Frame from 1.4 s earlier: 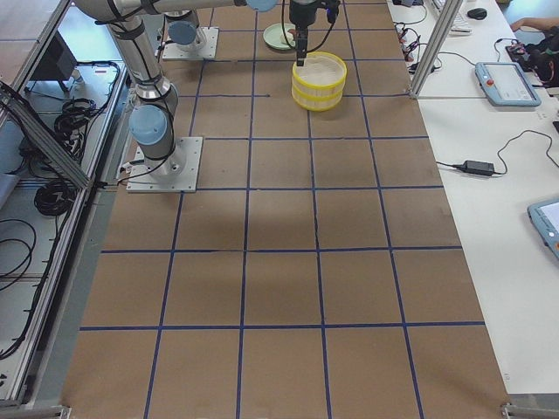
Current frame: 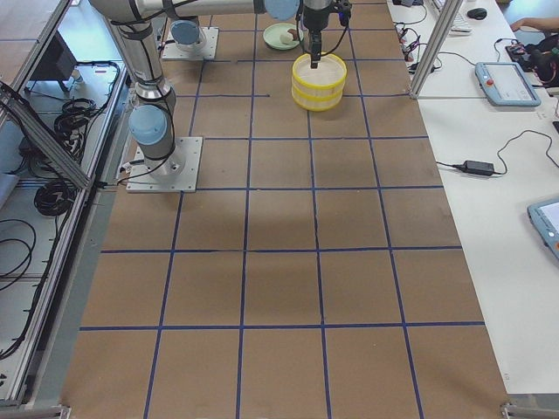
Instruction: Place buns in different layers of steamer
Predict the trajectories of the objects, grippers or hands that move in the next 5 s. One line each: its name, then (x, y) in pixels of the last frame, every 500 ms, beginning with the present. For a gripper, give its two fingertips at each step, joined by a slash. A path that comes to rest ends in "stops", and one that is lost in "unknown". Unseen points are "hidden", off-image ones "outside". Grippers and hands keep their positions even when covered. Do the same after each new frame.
yellow steamer layer: (319, 74) (319, 74) (319, 74) (318, 73) (316, 71) (314, 72) (319, 87) (319, 100) (318, 103) (319, 95) (321, 85)
robot's left gripper: (299, 8)/(297, 18) (294, 23)/(292, 33) (287, 26)/(286, 37) (281, 28)/(281, 39) (280, 31)/(280, 40) (284, 32)/(284, 34) (298, 17)/(298, 18) (310, 35)/(310, 35) (319, 61)/(320, 64) (319, 48)/(322, 57) (311, 23)/(312, 32)
robot's right gripper: (312, 51)/(313, 68) (325, 62)/(325, 79) (328, 76)/(329, 91) (324, 86)/(325, 98) (320, 92)/(320, 96) (316, 84)/(317, 86) (324, 99)/(324, 100) (325, 118)/(325, 120) (323, 121)/(324, 123) (322, 120)/(323, 122) (322, 97)/(322, 99)

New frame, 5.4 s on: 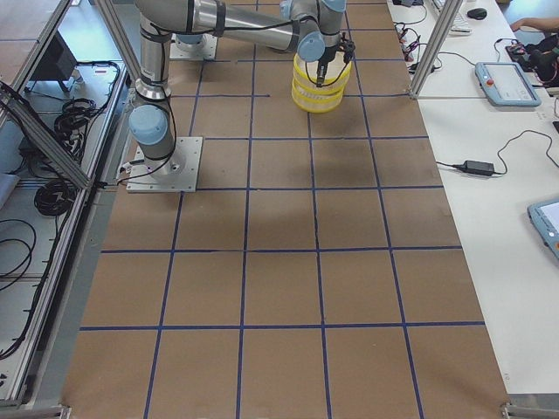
robot's left gripper: (299, 20)/(298, 29) (296, 27)/(294, 35) (294, 29)/(293, 35) (303, 20)/(303, 21) (315, 14)/(315, 15) (321, 6)/(320, 7) (322, 12)/(322, 13) (323, 39)/(324, 40) (325, 46)/(327, 53) (324, 42)/(326, 53) (323, 17)/(321, 30)
robot's right gripper: (320, 85)/(319, 87) (318, 87)/(318, 88) (317, 91)/(317, 92) (318, 92)/(318, 93) (317, 91)/(317, 92) (316, 91)/(316, 94) (322, 78)/(321, 92) (309, 57)/(310, 76) (308, 50)/(308, 68) stops

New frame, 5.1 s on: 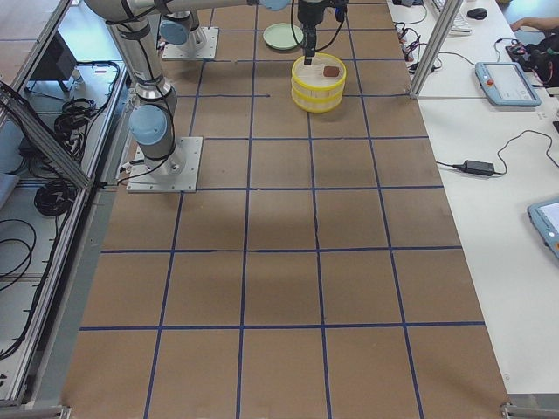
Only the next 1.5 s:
robot's left gripper: (318, 6)/(316, 18) outside outside outside

